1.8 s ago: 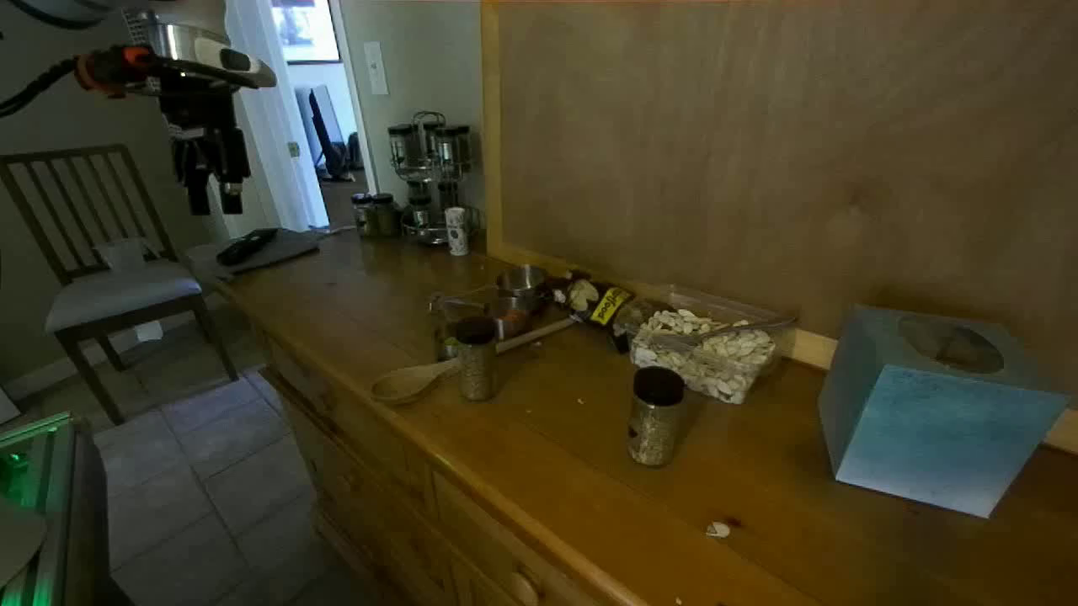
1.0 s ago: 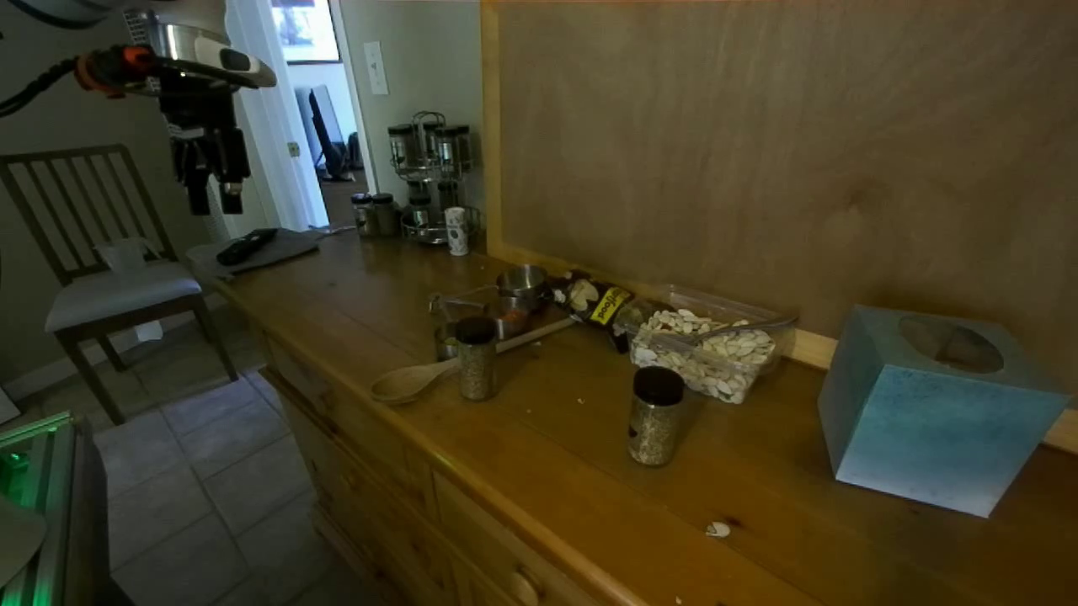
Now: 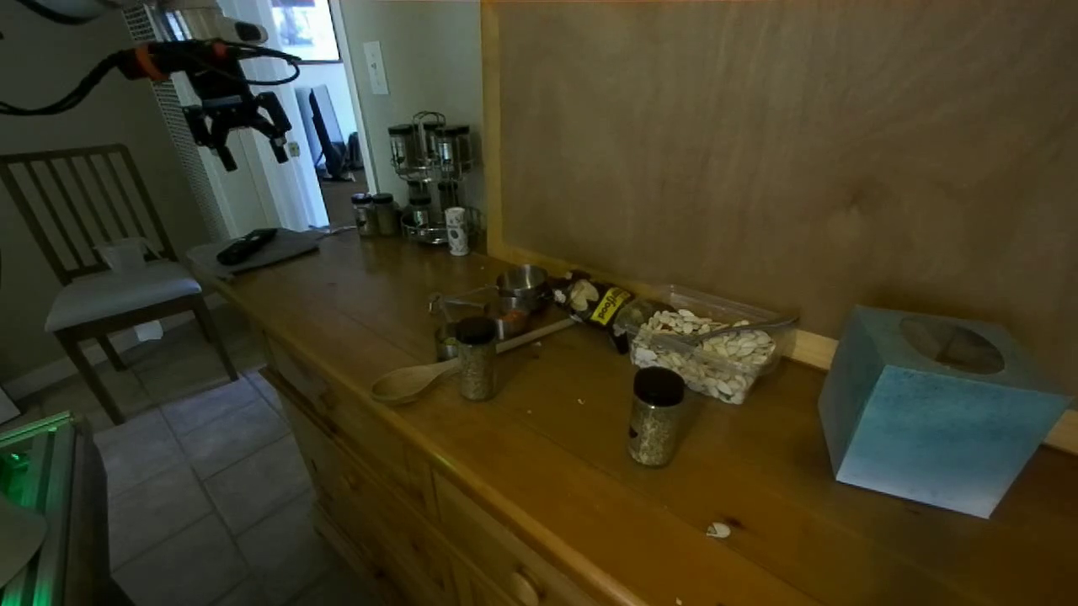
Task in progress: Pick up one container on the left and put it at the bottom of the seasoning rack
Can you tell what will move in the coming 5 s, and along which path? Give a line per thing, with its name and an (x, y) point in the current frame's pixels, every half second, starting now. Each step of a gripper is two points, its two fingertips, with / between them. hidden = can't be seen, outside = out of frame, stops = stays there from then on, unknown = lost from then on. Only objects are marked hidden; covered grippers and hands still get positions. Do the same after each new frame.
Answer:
gripper: (282, 161)/(236, 170) (285, 161)/(238, 169) (298, 172)/(259, 174) (302, 189)/(276, 183) (301, 201)/(289, 196) (301, 201)/(289, 196) (317, 206)/(304, 198) (327, 217)/(320, 208) (333, 207)/(328, 199) (345, 213)/(344, 204) (357, 212)/(356, 203)

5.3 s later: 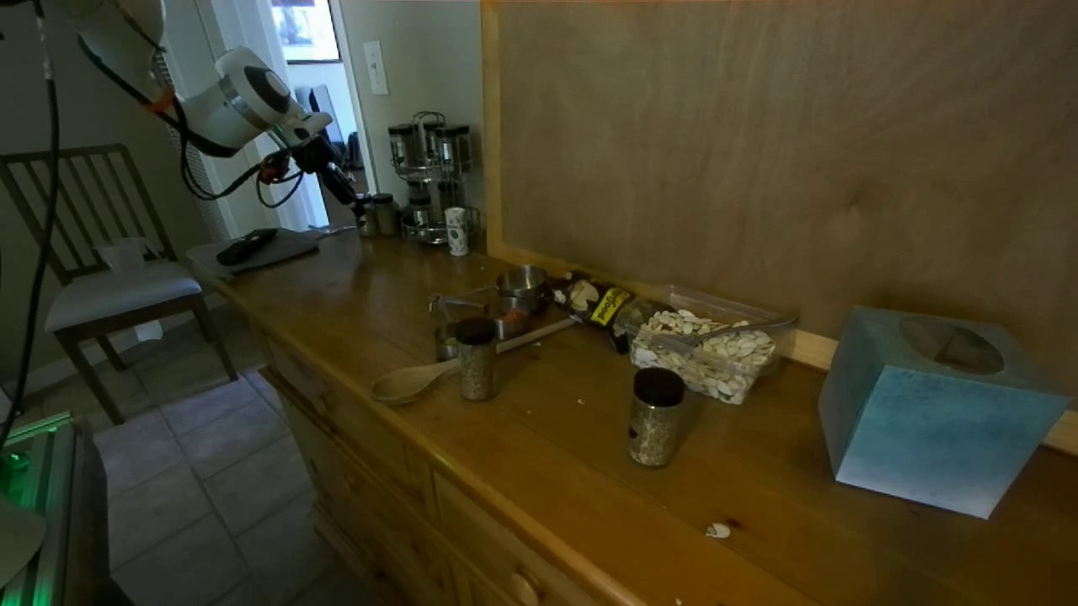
spice jar with black lid: (364, 215) (362, 214) (337, 192) (320, 197) (339, 193) (347, 193) (354, 195) (370, 195) (387, 190) (396, 190) (403, 192)
gripper: (362, 213)/(361, 206) (360, 212)/(360, 207) (335, 189)/(337, 185) (316, 190)/(319, 187) (336, 185)/(337, 182) (334, 186)/(334, 183) (346, 189)/(346, 186) (365, 190)/(363, 186) (381, 189)/(379, 185) (393, 191)/(390, 187) (398, 196)/(395, 192)

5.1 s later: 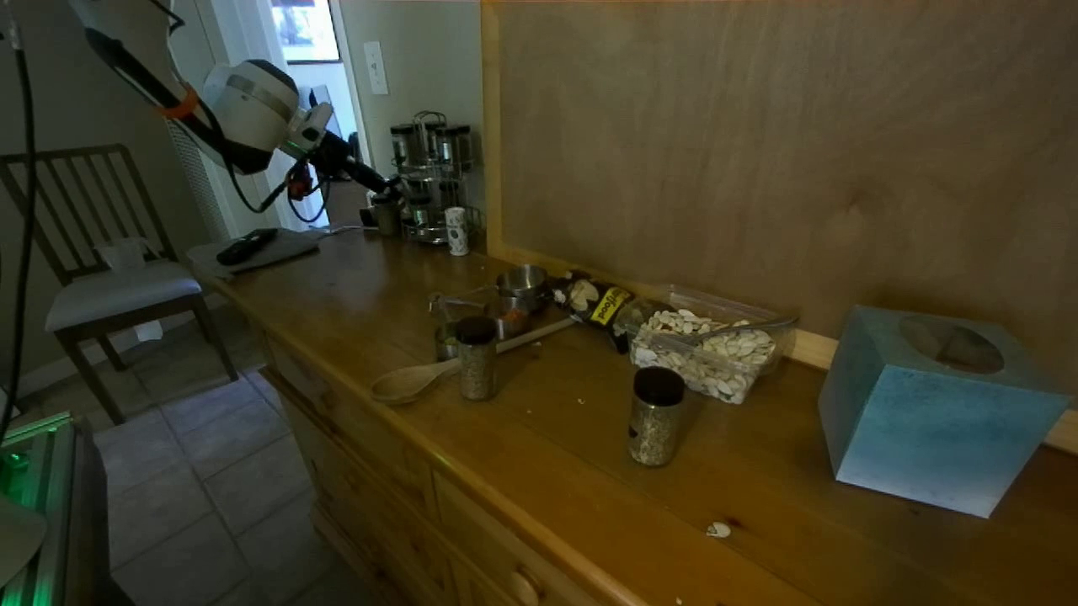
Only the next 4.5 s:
spice jar with black lid: (384, 215) (384, 215) (384, 215) (384, 215) (384, 215) (383, 217) (366, 218) (347, 228) stops
gripper: (398, 196)/(395, 192) (405, 197)/(401, 192) (406, 202)/(402, 196) (408, 210)/(406, 203) (408, 213)/(407, 204) (397, 217)/(396, 201) (381, 213)/(380, 195) (377, 206)/(377, 188) (351, 197)/(351, 178) (331, 160)/(326, 146)

